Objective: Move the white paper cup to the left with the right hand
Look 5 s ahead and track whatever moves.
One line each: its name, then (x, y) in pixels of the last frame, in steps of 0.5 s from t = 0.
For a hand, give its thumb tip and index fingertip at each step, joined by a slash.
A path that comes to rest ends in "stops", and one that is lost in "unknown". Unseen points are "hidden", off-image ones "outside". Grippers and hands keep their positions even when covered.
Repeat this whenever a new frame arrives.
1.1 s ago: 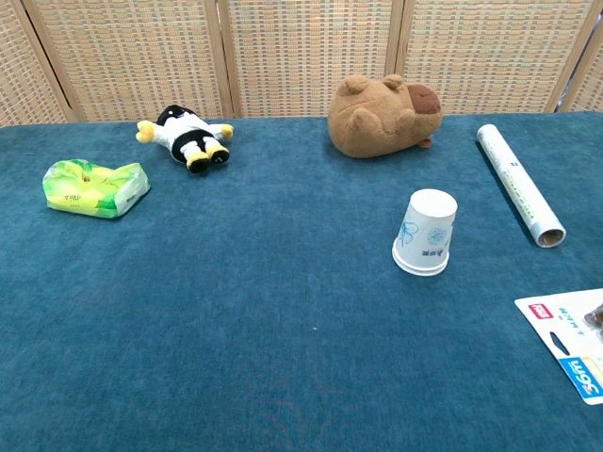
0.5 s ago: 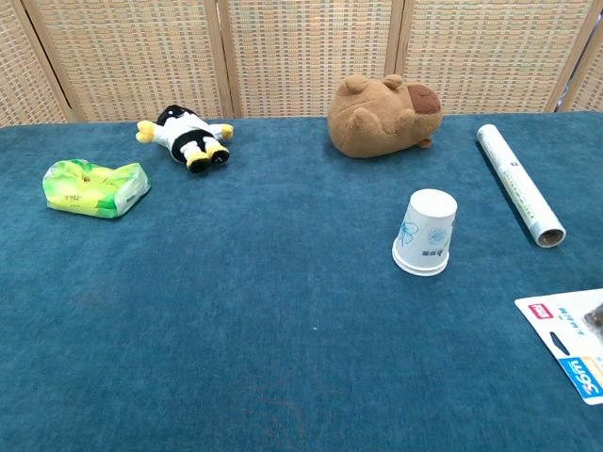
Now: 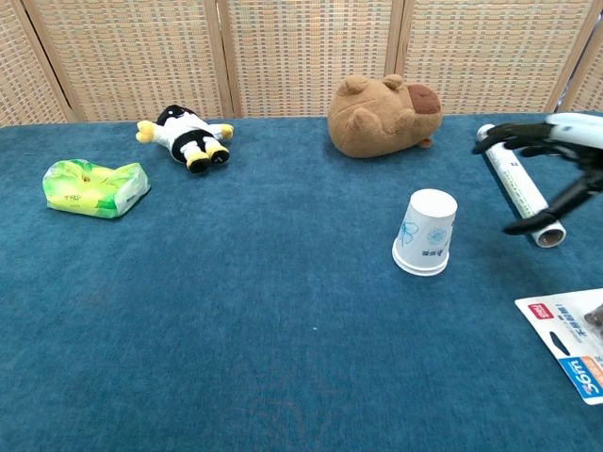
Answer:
white paper cup with blue print: (425, 230) (425, 230) (425, 230) (424, 229) (417, 217) (408, 202) (411, 206) (410, 199) (377, 170) (347, 200) (345, 238)
white paper cup with blue print: (424, 235) (424, 235) (424, 235) (423, 235) (416, 223) (406, 208) (410, 213) (409, 234) (411, 238) stops
five-fingered robot hand: (504, 230)/(473, 152) (456, 220)/(435, 163) (444, 223)/(428, 177) (438, 224)/(425, 190) (431, 212)/(419, 178) (423, 195)/(413, 159) (426, 208)/(407, 166) (424, 194)/(413, 157) (392, 164)/(381, 124) (357, 196)/(342, 151) (354, 239)/(330, 182)

